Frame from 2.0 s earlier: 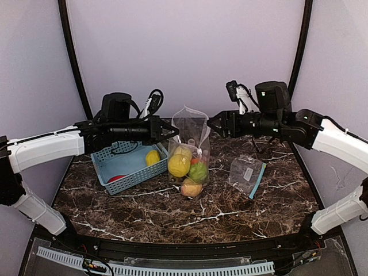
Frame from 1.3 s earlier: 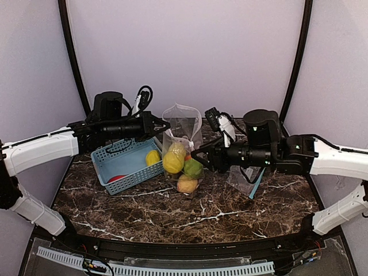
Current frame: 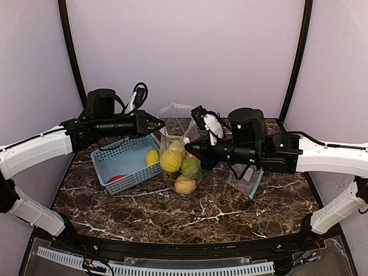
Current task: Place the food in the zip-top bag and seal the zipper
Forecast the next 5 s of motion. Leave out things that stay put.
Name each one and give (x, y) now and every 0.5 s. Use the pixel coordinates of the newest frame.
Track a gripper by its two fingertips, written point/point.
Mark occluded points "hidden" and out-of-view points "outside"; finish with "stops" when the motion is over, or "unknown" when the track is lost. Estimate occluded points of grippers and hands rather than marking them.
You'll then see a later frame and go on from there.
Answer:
large zip-top bag with pink zipper: (179, 150) (175, 164) (171, 176) (169, 183) (167, 182) (166, 181) (165, 181) (167, 181) (169, 180) (174, 177) (178, 174)
yellow lemon: (171, 161) (165, 175) (163, 186) (162, 194) (163, 195) (163, 196) (164, 195) (165, 194) (168, 193) (176, 191) (184, 188)
pale yellow wrinkled food: (176, 150) (169, 165) (161, 177) (156, 184) (155, 186) (153, 187) (153, 187) (154, 187) (153, 190) (158, 190) (164, 191)
green round fruit: (191, 167) (187, 180) (186, 188) (185, 192) (185, 191) (184, 191) (184, 190) (186, 190) (187, 189) (191, 185) (195, 181)
peach: (185, 185) (184, 200) (186, 208) (187, 213) (189, 212) (189, 211) (190, 210) (190, 210) (192, 209) (197, 205) (203, 200)
purple eggplant: (171, 176) (167, 191) (168, 203) (168, 211) (169, 211) (170, 211) (170, 211) (170, 211) (170, 210) (177, 208) (185, 206)
left gripper: (165, 123)/(165, 125) (169, 122)/(168, 127) (176, 130)/(174, 138) (183, 138)/(181, 148) (185, 144)/(184, 151) (186, 149)/(185, 152) (186, 150)/(185, 153) (185, 150)/(184, 153) (180, 146)/(179, 149) (172, 144)/(171, 146) (164, 142)/(163, 144)
right gripper: (185, 145)/(185, 148) (179, 148)/(180, 150) (180, 152)/(181, 155) (181, 156)/(181, 159) (181, 157)/(182, 160) (181, 158)/(182, 160) (182, 158)/(183, 160) (187, 156)/(188, 159) (194, 150)/(195, 153) (203, 145)/(203, 147) (211, 139)/(211, 141)

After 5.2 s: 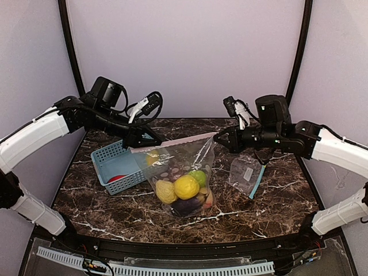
large zip-top bag with pink zipper: (180, 173) (188, 169) (193, 168) (196, 160) (199, 139) (196, 130) (194, 125) stops
small zip-top bag with blue zipper: (247, 175) (247, 175) (247, 175) (250, 172) (256, 167) stops
yellow lemon: (186, 187) (196, 184) (200, 183) (203, 173) (206, 150) (202, 140) (200, 135) stops
pale yellow wrinkled food: (166, 191) (175, 189) (180, 187) (184, 177) (189, 156) (186, 147) (185, 143) stops
green round fruit: (197, 179) (205, 177) (209, 175) (211, 165) (213, 143) (211, 137) (209, 133) stops
peach: (205, 199) (213, 196) (217, 195) (219, 184) (221, 160) (218, 153) (216, 149) stops
purple eggplant: (187, 205) (196, 203) (201, 201) (204, 190) (208, 165) (205, 155) (203, 150) stops
left gripper: (162, 141)/(160, 144) (158, 141)/(157, 144) (156, 141)/(155, 144) (160, 135)/(159, 137) (166, 120)/(166, 122) (170, 111)/(170, 113) (158, 107)/(158, 109) (140, 115)/(140, 117) (133, 128)/(132, 130) (130, 132)/(129, 134) (129, 133)/(128, 135)
right gripper: (213, 137)/(214, 139) (222, 134)/(223, 137) (227, 134)/(228, 136) (228, 125)/(228, 128) (224, 106)/(224, 108) (218, 101)/(218, 103) (229, 105)/(229, 107) (252, 127)/(253, 129) (268, 153)/(271, 156) (273, 161)/(275, 165) (273, 163)/(275, 166)

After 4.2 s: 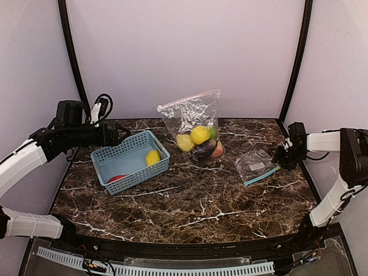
small zip-top bag with blue zipper: (256, 167) (255, 168) (256, 172) (262, 184) (262, 187) (263, 188) (256, 180) (219, 179) (182, 178) (176, 178) (172, 178)
left gripper: (131, 132)/(130, 133) (129, 133)/(129, 134) (128, 134)/(128, 135) (129, 134)/(128, 136) (130, 135)/(129, 137) (130, 134)/(129, 136) (130, 132)/(130, 135) (146, 139)/(141, 147) (161, 146)/(153, 159) (162, 149)/(156, 158) (161, 151)/(158, 157)
right gripper: (272, 160)/(275, 164) (273, 162)/(275, 165) (273, 164)/(275, 166) (264, 168)/(266, 170) (248, 177)/(251, 179) (243, 188)/(248, 190) (244, 180)/(247, 182) (211, 181)/(213, 183) (176, 182)/(177, 184) stops

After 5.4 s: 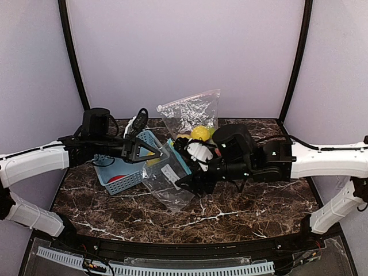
small zip-top bag with blue zipper: (168, 178) (172, 180) (173, 184) (174, 185) (176, 186) (177, 186) (178, 185) (179, 182) (175, 177) (168, 173) (165, 172)
left gripper: (160, 153)/(160, 155) (160, 155)/(159, 158) (161, 159)/(160, 161) (162, 161)/(161, 163) (166, 156)/(165, 160) (171, 156)/(170, 159) (173, 157)/(172, 160) (172, 154)/(171, 157) (164, 147)/(163, 150) (155, 141)/(154, 144) (152, 140)/(151, 143)
right gripper: (175, 183)/(177, 185) (190, 143)/(186, 154) (180, 151)/(181, 157) (178, 151)/(179, 155) (177, 154)/(178, 157) (177, 156)/(178, 159) (178, 156)/(178, 159) (181, 159)/(181, 162) (184, 163)/(185, 166) (187, 167)/(187, 170) (189, 171)/(190, 174)

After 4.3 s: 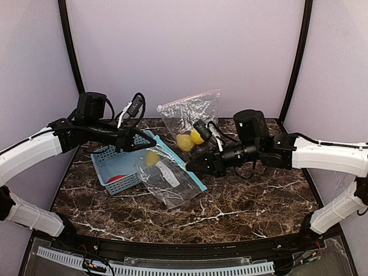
small zip-top bag with blue zipper: (170, 174) (166, 172) (162, 171) (163, 176) (165, 183) (167, 186) stops
left gripper: (156, 142)/(155, 145) (153, 140)/(152, 143) (150, 139)/(149, 142) (153, 145)/(152, 147) (158, 152)/(157, 155) (161, 157)/(160, 160) stops
right gripper: (186, 166)/(186, 168) (188, 170)/(189, 172) (191, 173)/(191, 176) (191, 171)/(191, 174) (190, 167)/(191, 170) (189, 163)/(188, 169) (188, 163)/(184, 172) (185, 166)/(183, 173) (183, 166)/(182, 172) (183, 163)/(182, 169) (184, 163)/(184, 170)

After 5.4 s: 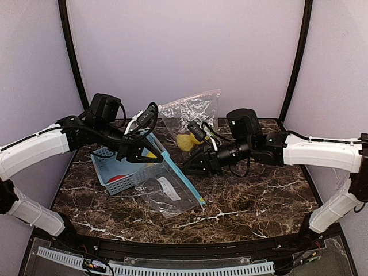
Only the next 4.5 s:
small zip-top bag with blue zipper: (167, 186) (168, 186) (167, 184) (173, 178) (184, 168) (189, 164) stops
left gripper: (163, 158)/(162, 161) (163, 158)/(162, 161) (163, 158)/(162, 161) (169, 153)/(168, 156) (178, 145)/(177, 148) (182, 145)/(181, 147) (181, 150)/(181, 152) (181, 155)/(181, 157) (179, 160)/(179, 162) (179, 163)/(178, 166)
right gripper: (183, 166)/(183, 172) (181, 169)/(183, 174) (181, 171)/(182, 175) (184, 167)/(185, 171) (190, 160)/(191, 163) (192, 157)/(192, 160) (191, 158)/(191, 160) (189, 158)/(190, 160) (191, 156)/(192, 158) (190, 155)/(192, 158)

